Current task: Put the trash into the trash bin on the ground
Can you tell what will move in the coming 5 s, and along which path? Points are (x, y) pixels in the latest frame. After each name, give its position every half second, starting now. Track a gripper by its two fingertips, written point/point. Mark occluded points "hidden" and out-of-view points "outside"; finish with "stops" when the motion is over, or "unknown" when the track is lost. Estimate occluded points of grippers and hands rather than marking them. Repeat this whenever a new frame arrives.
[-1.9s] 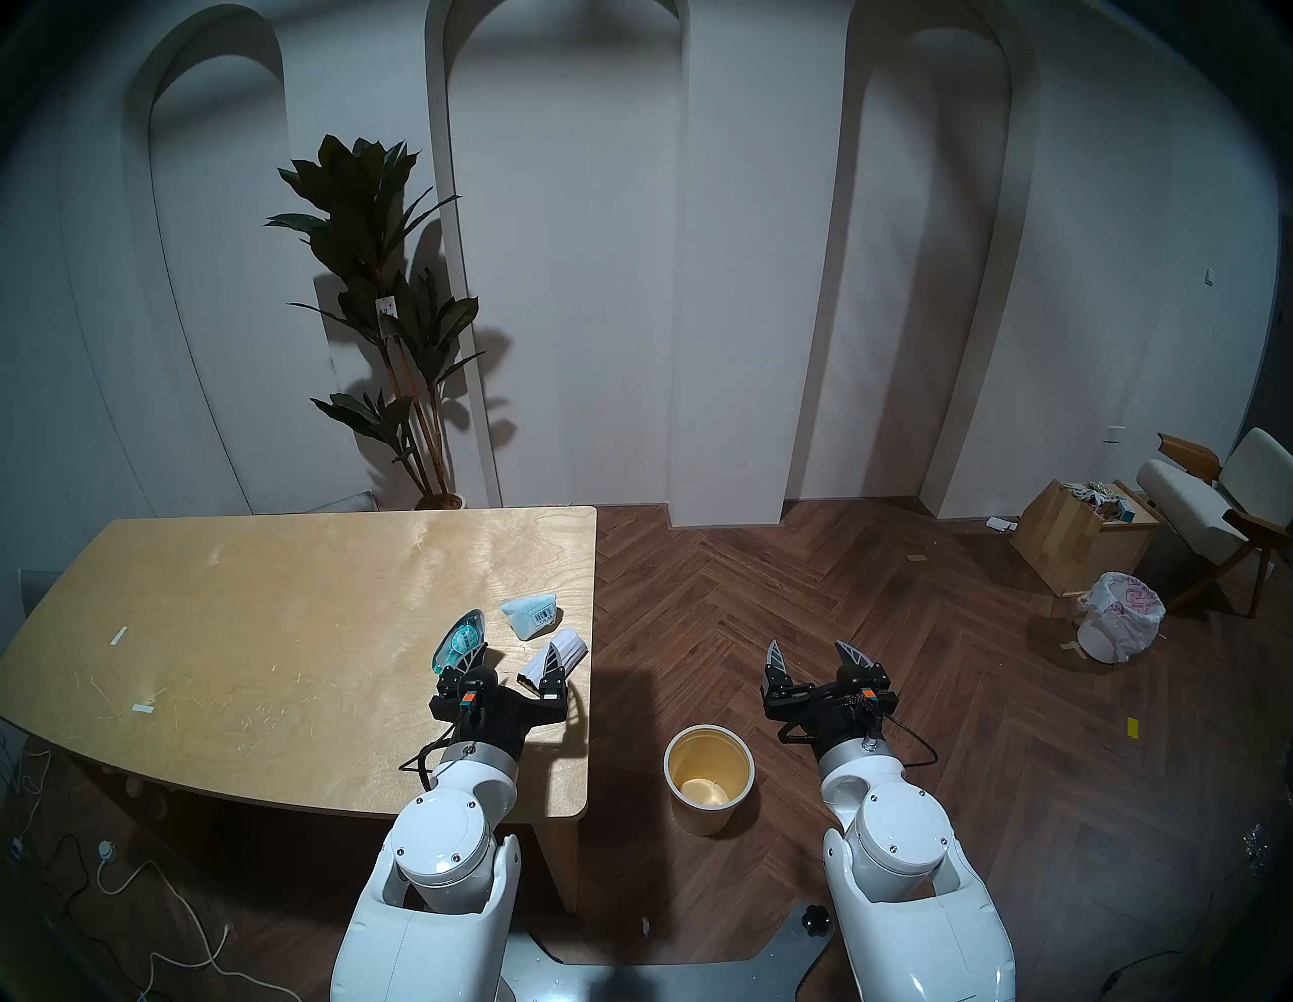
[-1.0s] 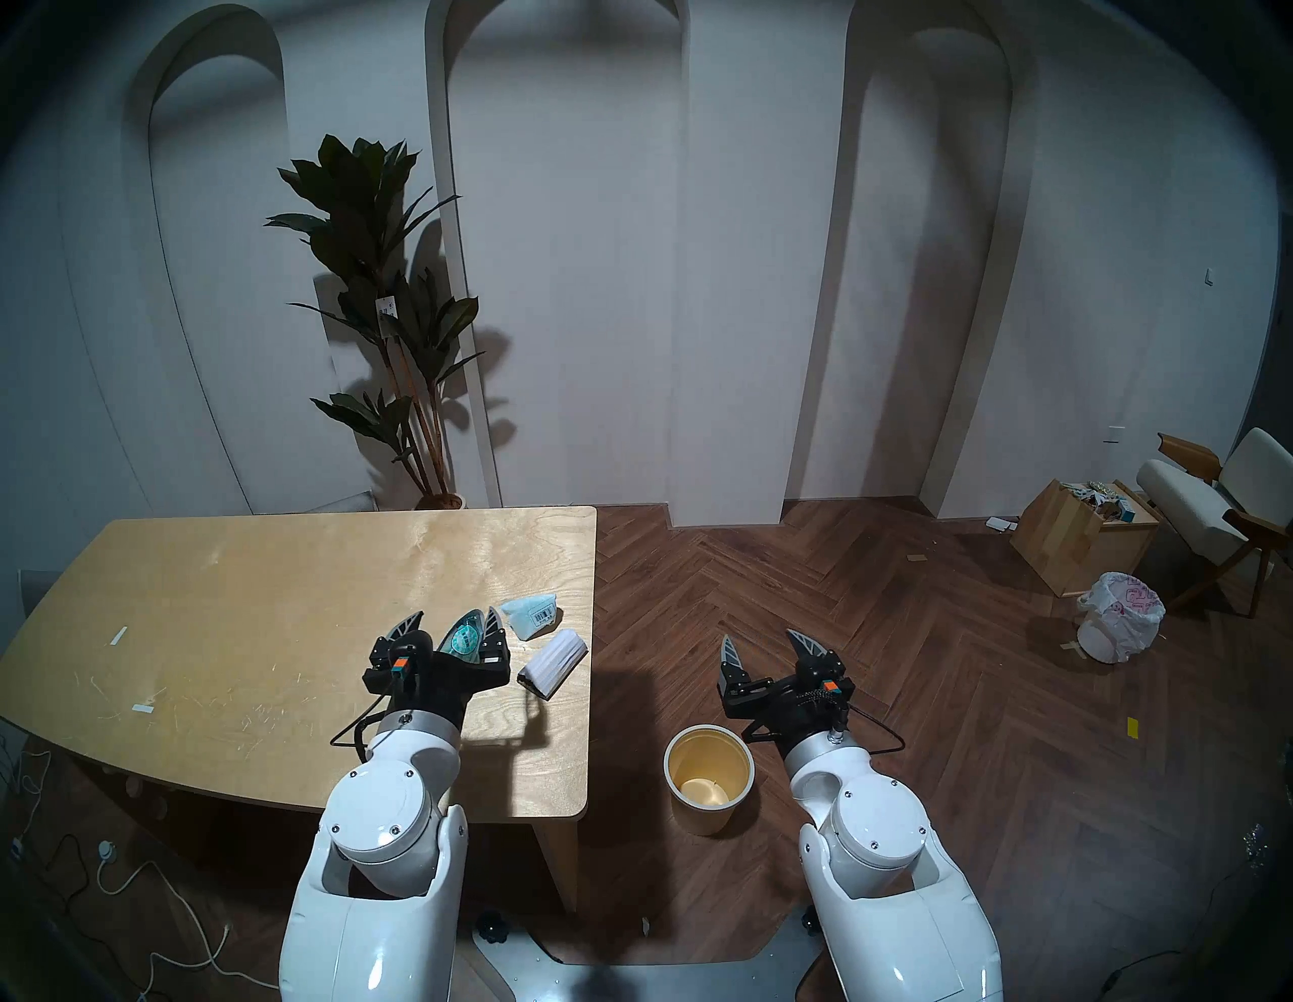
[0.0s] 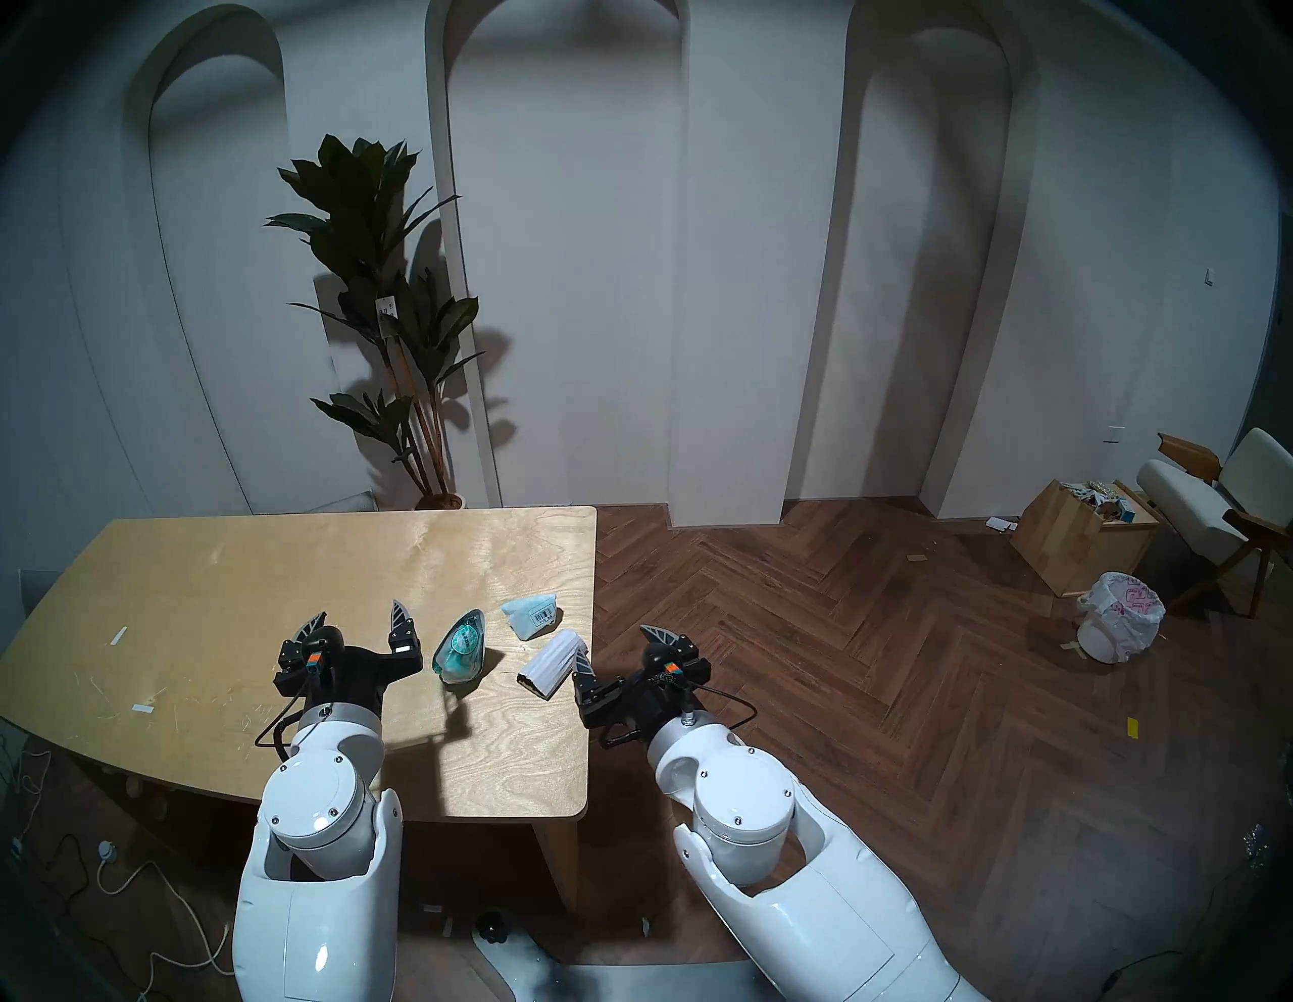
flattened white paper cup: (554, 663) (554, 662) (554, 661) (554, 661) (561, 653) (568, 646) (588, 636) (659, 614) (729, 592) (735, 602) (728, 606)
robot's right gripper: (636, 631)/(576, 651) (602, 641)/(544, 660) (578, 643)/(521, 661) (571, 653)/(513, 666) (570, 654)/(513, 664) (559, 651)/(534, 653) (578, 643)/(573, 644) (668, 591)/(663, 590) (729, 597)/(725, 597) (734, 607)/(731, 607) (725, 612)/(722, 612)

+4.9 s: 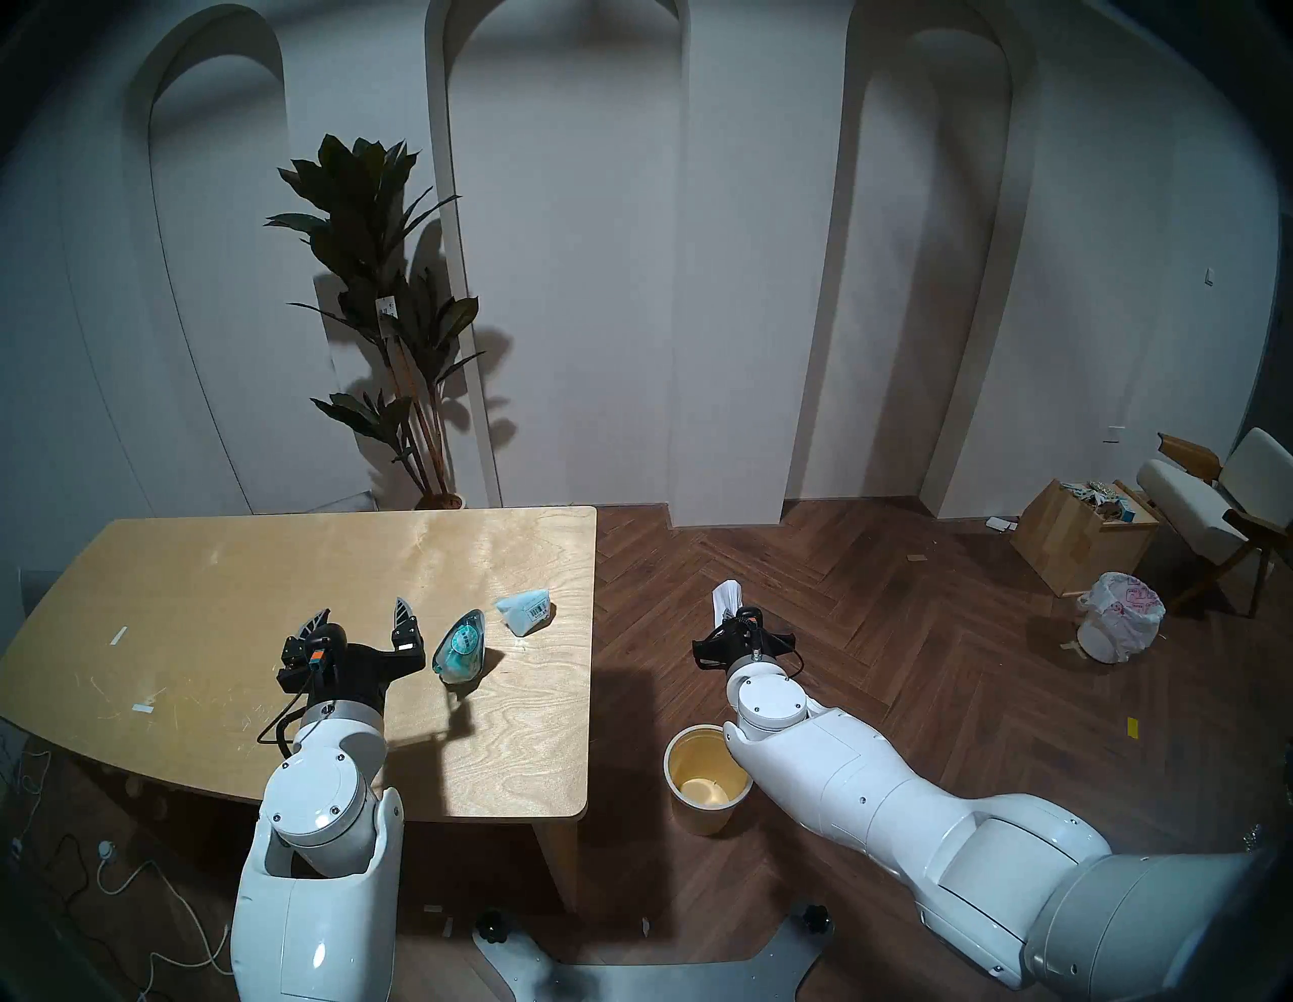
flattened white paper cup: (727, 606) (731, 608) (727, 606) (723, 606) (719, 604) (714, 705) (708, 787) stops
robot's right gripper: (725, 610)/(722, 611) (729, 613)/(726, 613) (725, 612)/(722, 612) (720, 612)/(717, 612) (716, 610)/(713, 610) (721, 611)/(707, 612) (734, 610)/(712, 610) (759, 595)/(721, 593) (821, 549)/(773, 551) (873, 532)/(824, 535) (888, 520)/(838, 522)

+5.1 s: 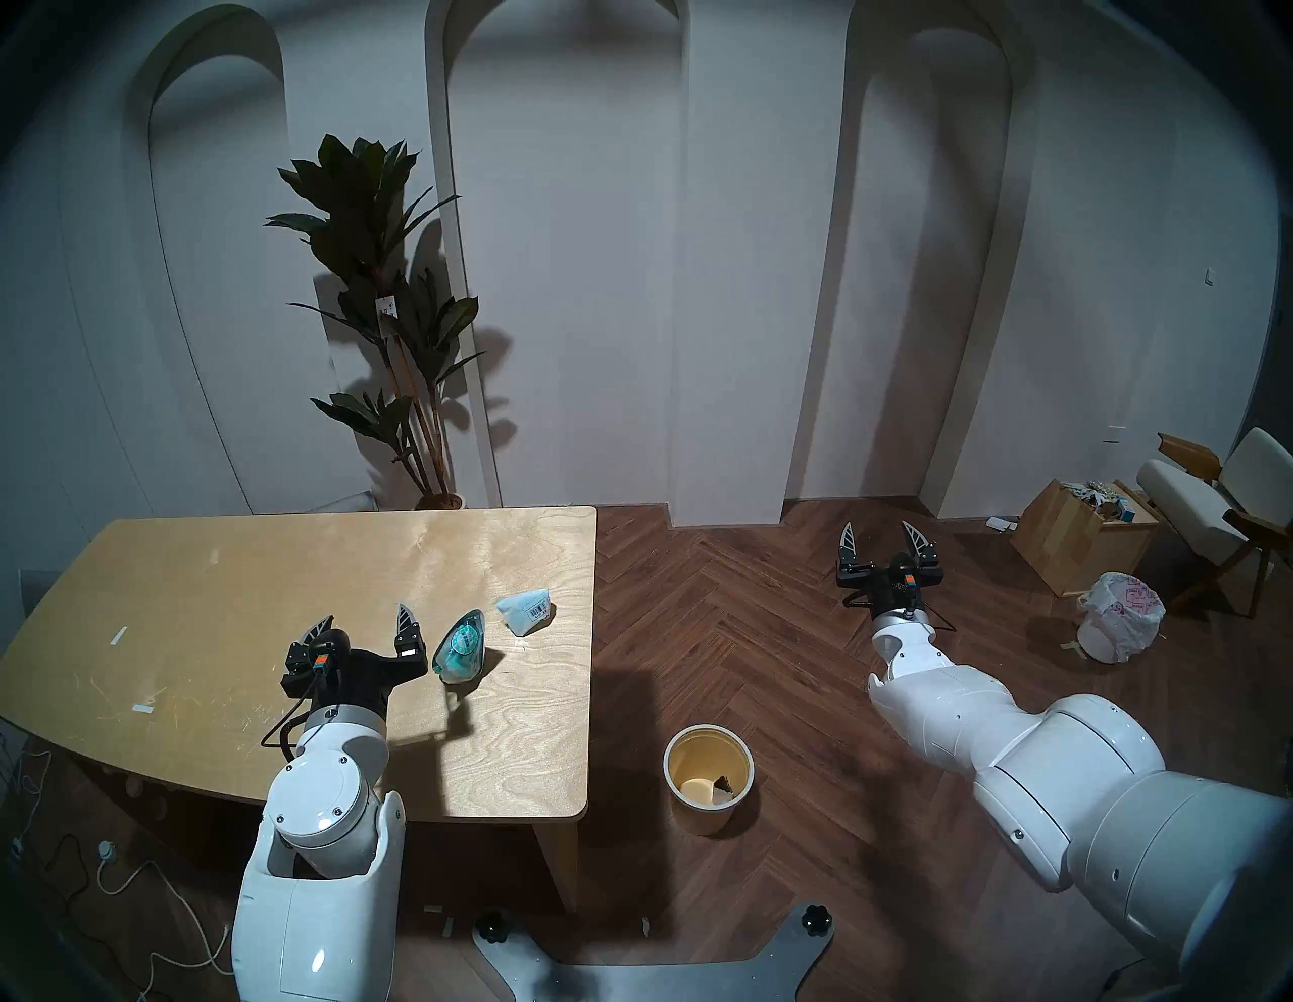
robot's left gripper: (325, 623)/(392, 612) (326, 625)/(393, 614) (327, 626)/(394, 614) (328, 629)/(395, 618) (338, 633)/(403, 623) (363, 634)/(427, 624) (380, 637)/(443, 629) (399, 641)/(461, 635) (415, 644)/(476, 640) (416, 650)/(476, 647) (405, 650)/(463, 646)
robot's right gripper: (890, 520)/(841, 522) (900, 522)/(850, 523) (901, 527)/(851, 527) (876, 583)/(828, 584) (877, 615)/(828, 616) (877, 646)/(829, 648) (868, 666)/(820, 667) (861, 675)/(814, 676) (859, 681)/(812, 682) (856, 686)/(809, 688) (850, 691)/(803, 693)

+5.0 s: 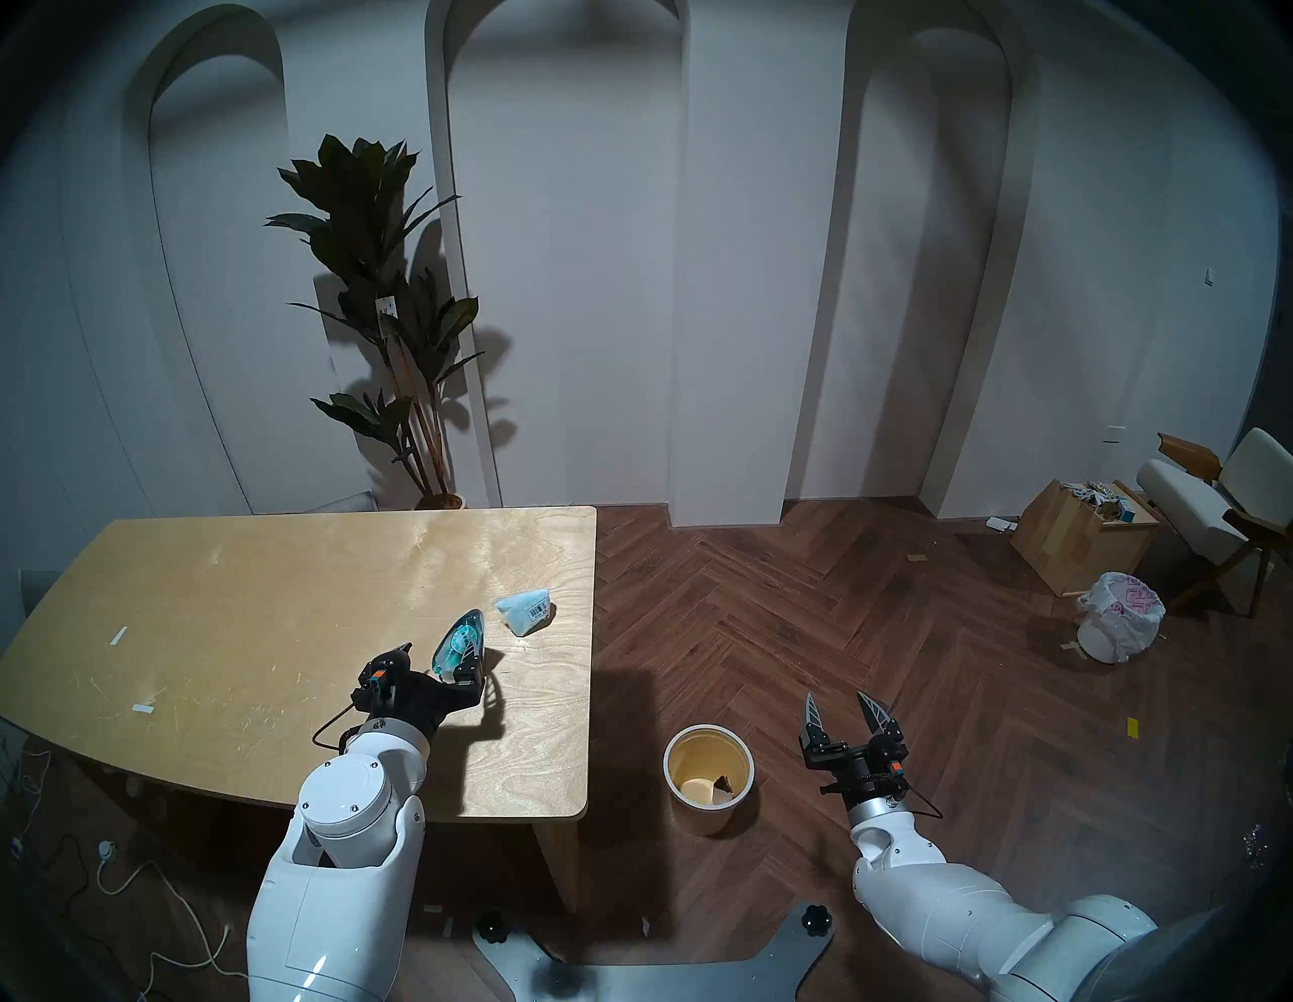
crushed shiny teal container: (461, 646) (457, 644) (470, 646) (470, 643) (464, 604) (506, 567) (561, 534) (625, 537) (693, 556) (714, 559) (723, 558)
robot's left gripper: (405, 650)/(463, 646) (410, 650)/(467, 645) (432, 654)/(487, 650) (461, 648)/(471, 647) (455, 608)/(464, 607) (479, 548)/(488, 548) (550, 527)/(558, 527) (622, 537)/(629, 537) (693, 558)/(700, 558) (723, 565)/(731, 565) (715, 563)/(722, 564)
robot's right gripper: (850, 691)/(803, 693) (847, 694)/(800, 697) (845, 692)/(799, 695) (844, 690)/(798, 694) (845, 683)/(799, 689) (856, 680)/(811, 686) (921, 673)/(875, 675) (993, 679)/(946, 679) (1028, 692)/(981, 689) (1045, 699)/(999, 693) (1055, 701)/(1011, 693)

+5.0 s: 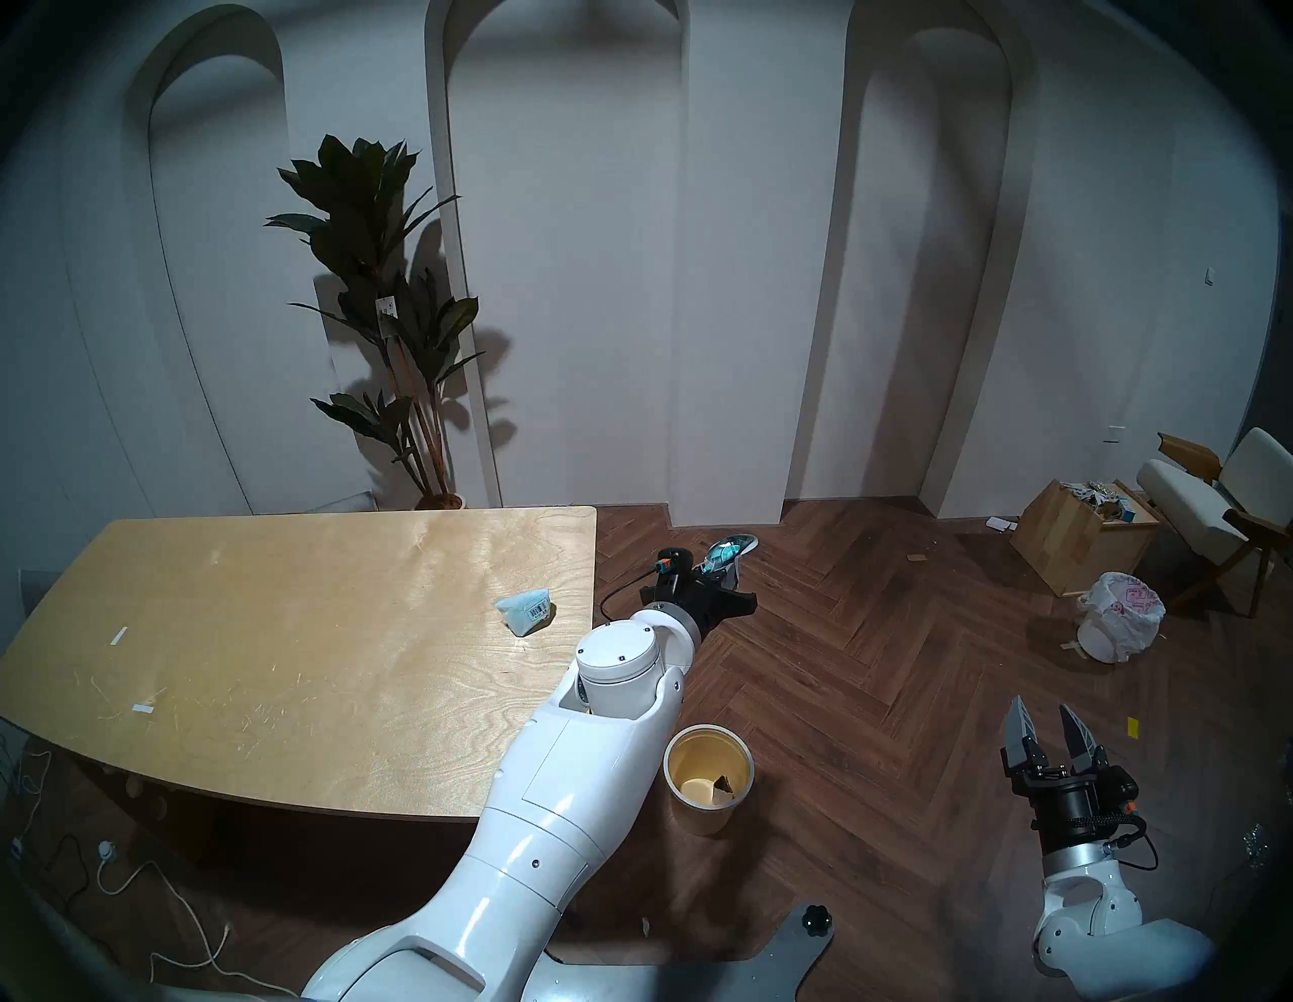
crushed shiny teal container: (723, 558) (727, 555) (731, 553) (735, 552) (738, 554) (737, 551) (736, 549) (742, 553) (747, 557) (746, 564) (746, 572)
robot's right gripper: (1055, 701)/(1011, 693) (1068, 703)/(1027, 690) (1116, 685)/(1077, 666) (1134, 683)/(1099, 660) (1146, 689)/(1112, 662) (1160, 687)/(1126, 659) (1165, 684)/(1130, 658) (1163, 697)/(1128, 673) (1160, 688)/(1123, 663) stops

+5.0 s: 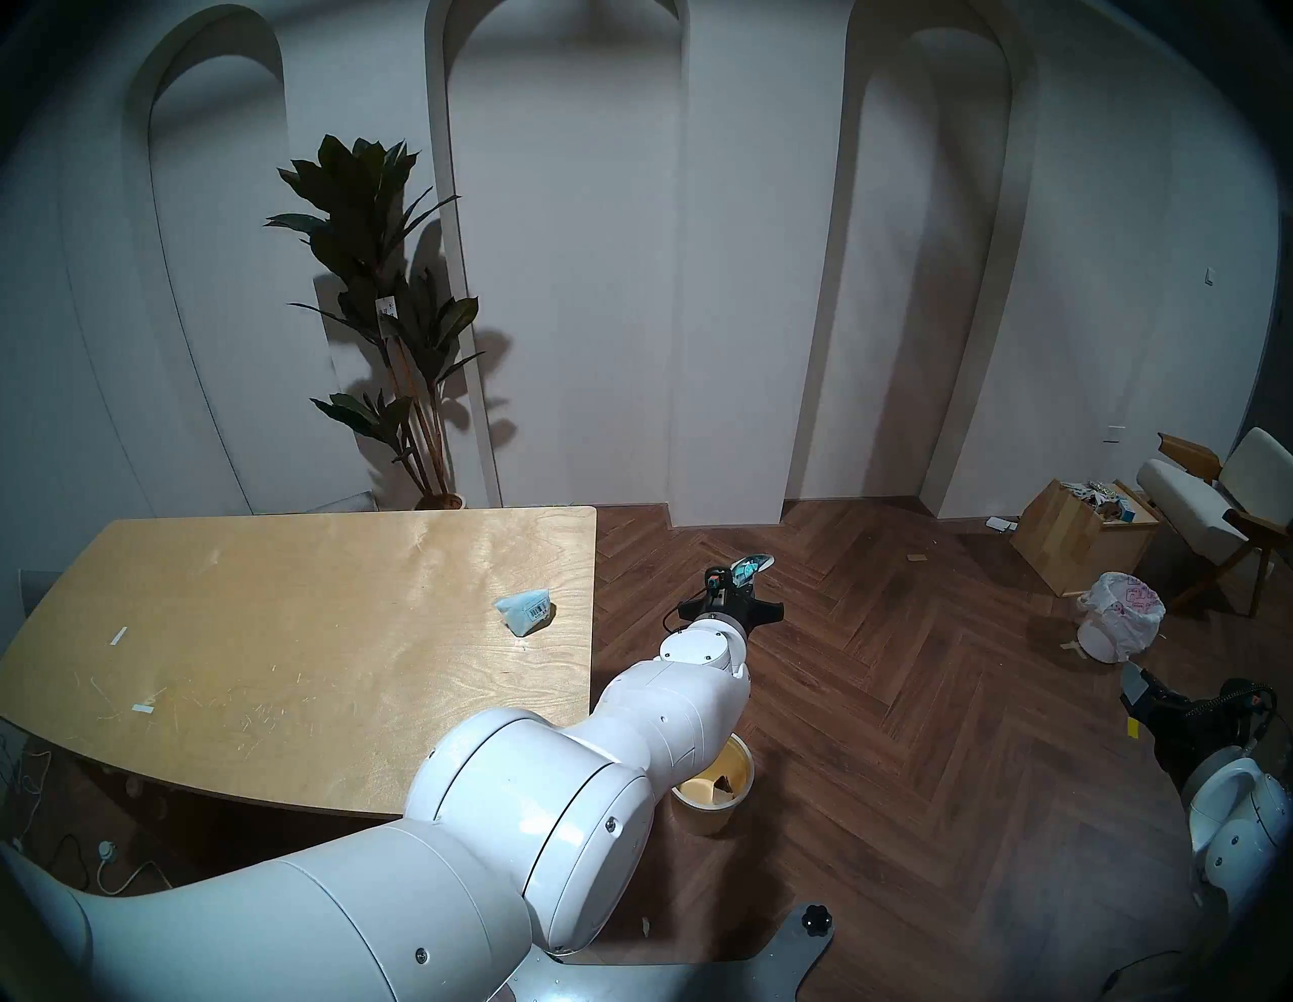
crushed shiny teal container: (746, 572) hidden hidden hidden (693, 792) stops
robot's left gripper: (732, 580)/(739, 580) (718, 581)/(760, 582) (714, 570)/(756, 571) (707, 475)/(759, 476) (612, 433)/(663, 432) (511, 434)/(562, 431) (480, 429)/(532, 426) (486, 409)/(540, 410) (423, 395)/(479, 396) (308, 386)/(368, 384) (241, 377)/(303, 374)
robot's right gripper: (1158, 684)/(1120, 658) (1158, 684)/(1121, 659) (1158, 684)/(1121, 659) (1158, 685)/(1120, 659) (1157, 686)/(1119, 660) (1155, 687)/(1118, 661) (1154, 688)/(1117, 662) (1153, 689)/(1117, 663) (1131, 669)/(1089, 643) (1057, 629)/(1010, 606) (996, 605)/(947, 589)

